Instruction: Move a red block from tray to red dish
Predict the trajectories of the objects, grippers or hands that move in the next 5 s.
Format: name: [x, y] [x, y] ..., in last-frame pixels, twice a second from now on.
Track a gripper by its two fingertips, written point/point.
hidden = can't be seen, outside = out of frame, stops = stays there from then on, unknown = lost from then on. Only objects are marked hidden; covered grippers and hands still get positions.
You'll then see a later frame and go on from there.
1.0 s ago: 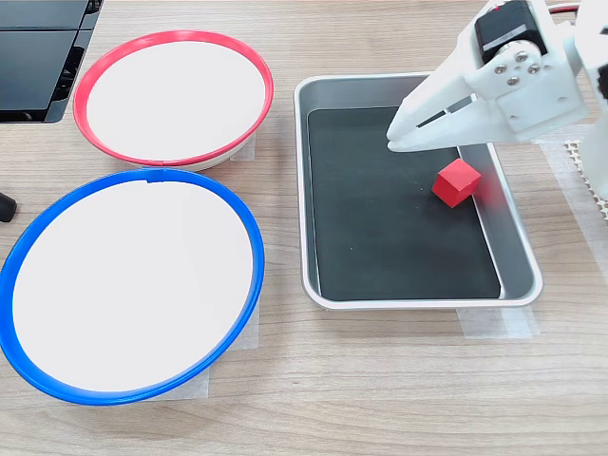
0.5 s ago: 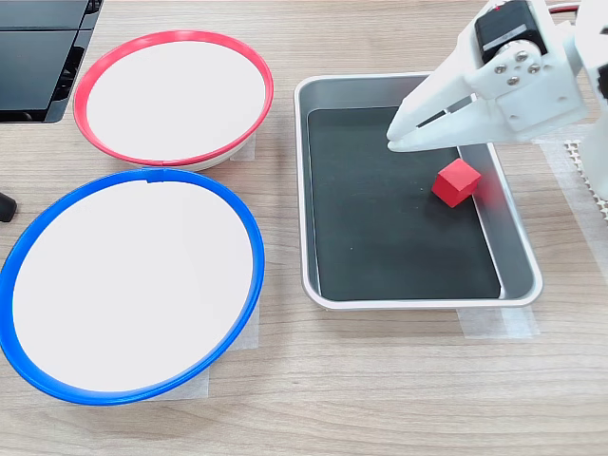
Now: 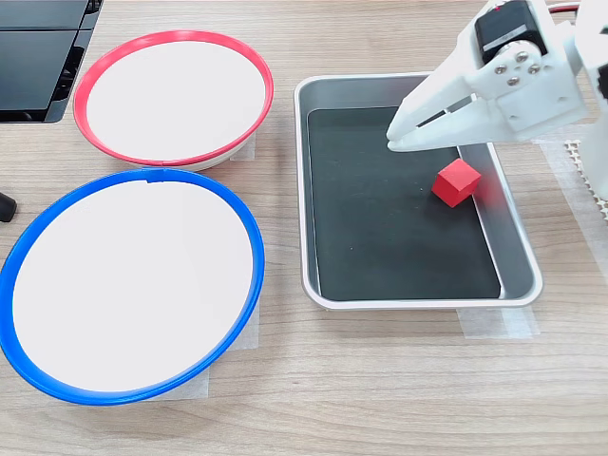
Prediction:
red block: [456, 182] [456, 182] [456, 182] [456, 183] [450, 185] [431, 191] [414, 185] [373, 148] [227, 41] [150, 129] [180, 122]
white robot gripper: [389, 137]/[389, 146] [435, 125]/[443, 135] [450, 109]/[476, 139] [434, 134]/[478, 173] [417, 150]/[455, 189] [428, 158]/[468, 196] [400, 158]/[435, 193] [369, 131]/[390, 160] [231, 13]/[239, 41] [207, 26]/[212, 60] [333, 7]/[330, 21]

